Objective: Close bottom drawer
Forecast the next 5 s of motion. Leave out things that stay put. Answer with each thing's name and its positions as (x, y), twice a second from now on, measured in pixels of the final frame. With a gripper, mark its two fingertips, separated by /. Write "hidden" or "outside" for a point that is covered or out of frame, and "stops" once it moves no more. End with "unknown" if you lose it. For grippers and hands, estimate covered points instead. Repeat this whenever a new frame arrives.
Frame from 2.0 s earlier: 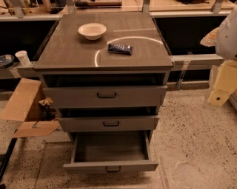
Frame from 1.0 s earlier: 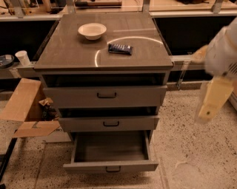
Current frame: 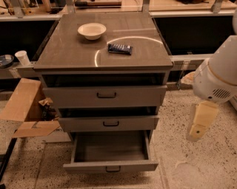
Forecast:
robot gripper with yellow fingers: (181, 81)/(191, 140) (169, 103)/(177, 158) (161, 118)/(168, 170) (155, 128)/(161, 178) (153, 136)/(158, 181) (152, 146)/(158, 185) (151, 153)/(157, 188) (145, 160)/(154, 188) (143, 163)/(153, 188) (140, 170)/(147, 187) (140, 176)/(143, 182)

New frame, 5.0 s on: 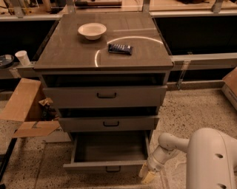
grey drawer with black handle: (111, 152) (111, 152) (111, 152) (111, 152) (111, 151) (111, 151) (111, 150) (111, 148) stops
robot gripper with yellow fingers: (140, 176)/(143, 182) (139, 174)/(141, 179) (138, 172)/(140, 175) (137, 170)/(139, 172) (136, 168)/(138, 170) (136, 168)/(137, 170) (136, 168)/(137, 169) (135, 159)/(140, 178) (136, 154)/(141, 179) (136, 157)/(140, 175) (138, 158)/(140, 166)

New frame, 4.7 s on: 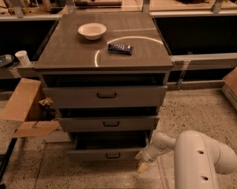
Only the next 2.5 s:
robot gripper with yellow fingers: (136, 158)/(139, 172) (139, 159)/(140, 164) (140, 157)/(142, 159) (141, 154)/(143, 157) (141, 151)/(143, 153) (141, 151)/(143, 153)

